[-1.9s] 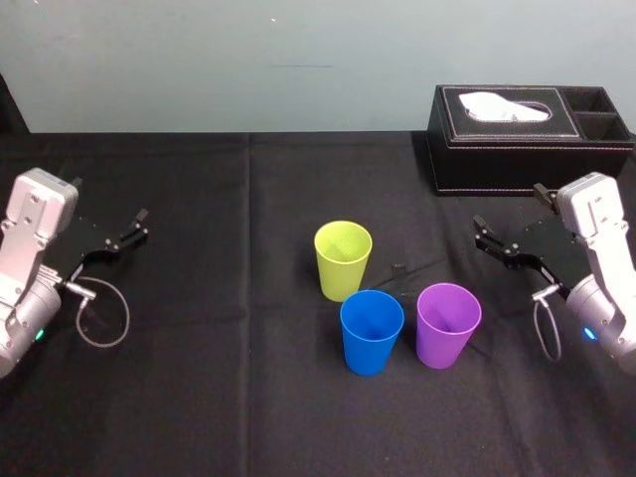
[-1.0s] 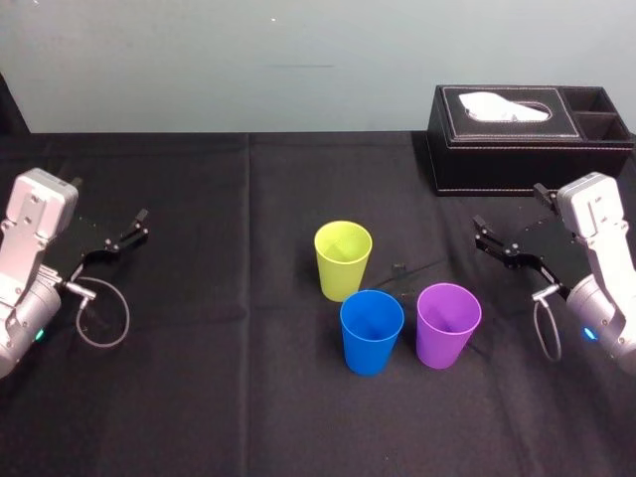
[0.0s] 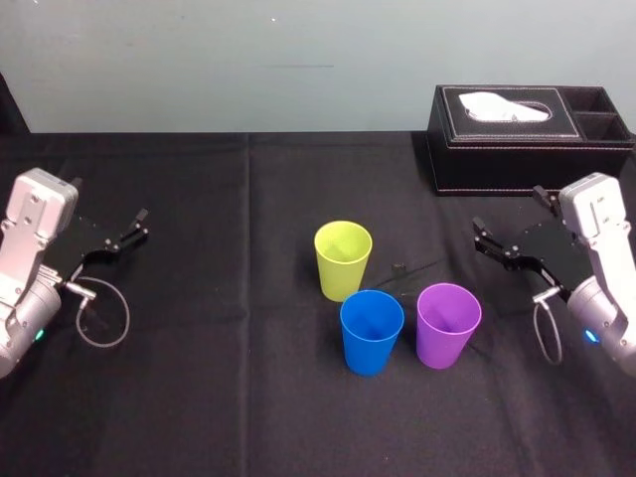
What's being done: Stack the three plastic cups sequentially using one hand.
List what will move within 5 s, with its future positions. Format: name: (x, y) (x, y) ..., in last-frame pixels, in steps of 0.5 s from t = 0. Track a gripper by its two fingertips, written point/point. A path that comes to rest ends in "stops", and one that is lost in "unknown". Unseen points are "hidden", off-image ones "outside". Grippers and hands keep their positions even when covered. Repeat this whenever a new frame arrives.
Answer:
robot's right gripper: (477, 220)/(533, 193) (486, 243)/(539, 213) (510, 276)/(561, 237) (503, 326)/(546, 279) (485, 353)/(523, 302) (462, 358)/(500, 310) (448, 363)/(485, 317) (441, 357)/(478, 312) (431, 345)/(469, 301) (427, 342)/(465, 299) (430, 337)/(461, 302)

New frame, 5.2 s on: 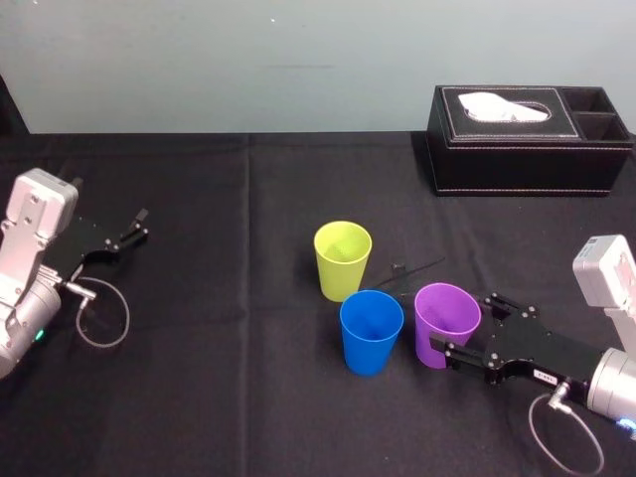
purple plastic cup: (445, 324) (448, 320) (453, 294) (435, 261) (397, 264) (377, 277) (372, 289) (371, 295) (372, 306) (372, 323) (372, 324)
robot's right gripper: (431, 336)/(460, 303) (432, 335)/(460, 303) (446, 306)/(477, 275) (423, 271)/(455, 237) (380, 277)/(411, 239) (362, 292)/(391, 254) (359, 303)/(387, 265) (357, 309)/(386, 272) (356, 311)/(388, 269) (353, 316)/(393, 264) (367, 319)/(407, 267)

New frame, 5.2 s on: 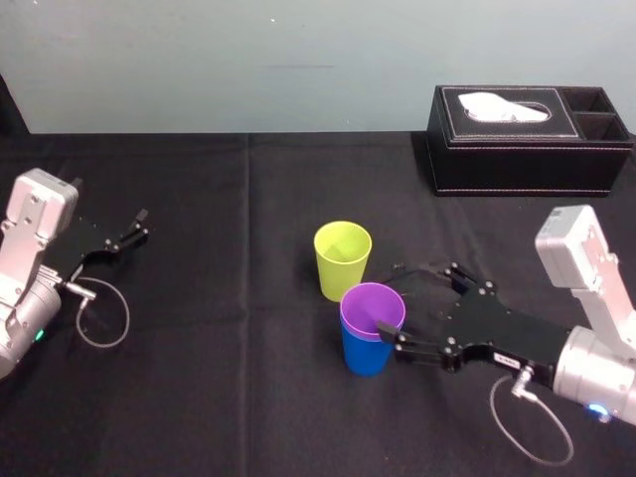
robot's right gripper: (379, 327)/(419, 275) (392, 343)/(431, 292) (388, 357)/(426, 307) (393, 352)/(431, 303) (387, 355)/(425, 306) (376, 357)/(413, 308) (365, 355)/(401, 307) (354, 352)/(390, 305) (352, 350)/(387, 304) (355, 344)/(383, 308) (356, 344)/(383, 308)

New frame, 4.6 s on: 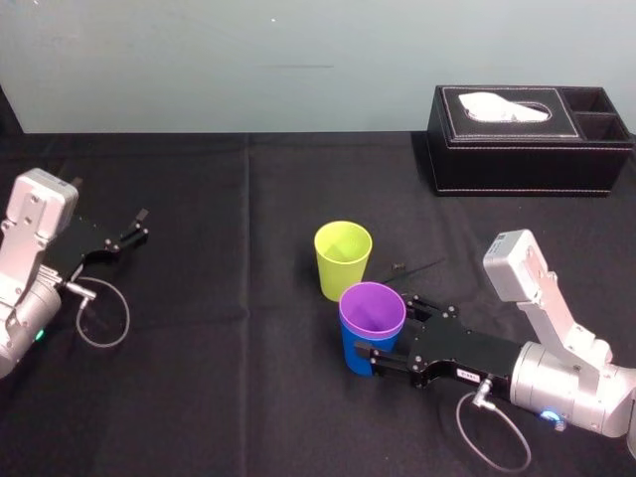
purple plastic cup: (371, 323) (371, 323) (380, 293) (382, 241) (369, 206) (355, 200) (346, 203) (342, 217) (341, 224) (342, 238) (343, 245)
blue plastic cup: (371, 332) (371, 332) (379, 302) (381, 250) (368, 217) (354, 210) (345, 213) (341, 226) (341, 233) (342, 246) (343, 253)
robot's right gripper: (356, 344)/(383, 308) (356, 344)/(383, 308) (363, 314)/(393, 276) (364, 260)/(397, 225) (351, 225)/(385, 192) (336, 218)/(369, 186) (329, 221)/(361, 189) (326, 236)/(356, 204) (326, 245)/(357, 214) (323, 249)/(362, 209) (323, 249)/(362, 208)

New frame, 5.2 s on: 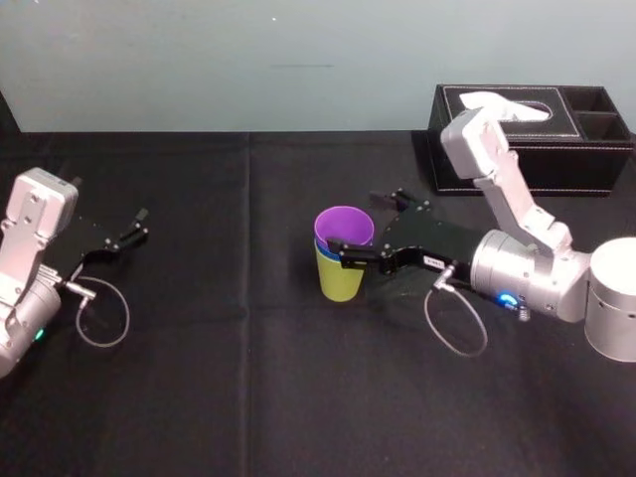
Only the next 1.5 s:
robot's right gripper: (329, 239)/(370, 199) (390, 221)/(437, 186) (450, 236)/(500, 210) (453, 244)/(502, 219)

